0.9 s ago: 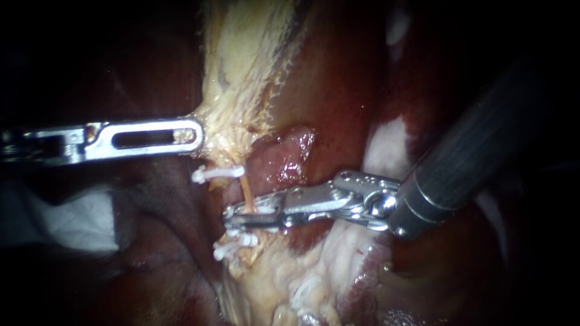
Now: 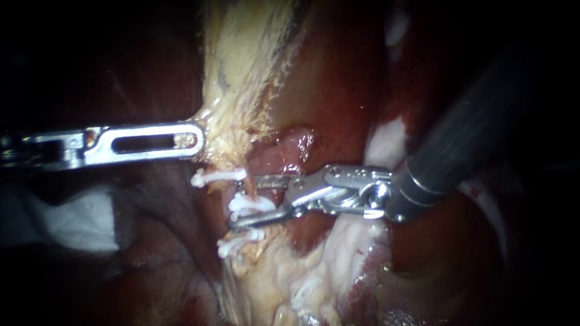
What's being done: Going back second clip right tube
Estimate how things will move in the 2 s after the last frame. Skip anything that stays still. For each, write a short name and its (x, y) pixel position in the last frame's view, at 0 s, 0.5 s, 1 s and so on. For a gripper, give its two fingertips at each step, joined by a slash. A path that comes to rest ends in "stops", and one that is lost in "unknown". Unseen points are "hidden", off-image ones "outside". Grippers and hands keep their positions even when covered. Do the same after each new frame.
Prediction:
pale yellow gallbladder: (246, 79) (245, 80) (245, 80) (253, 78) (260, 77)
white surgical clip: (252, 204) (251, 206) (252, 206) (264, 205) (273, 204)
left gripper: (204, 137)/(202, 143) (201, 138)/(199, 144) (200, 138)/(198, 144) (224, 137)/(223, 143) (244, 136)/(242, 142)
right gripper: (239, 181)/(229, 226) (263, 177)/(256, 224) (318, 169)/(321, 222) (336, 169)/(340, 223) (351, 168)/(356, 225)

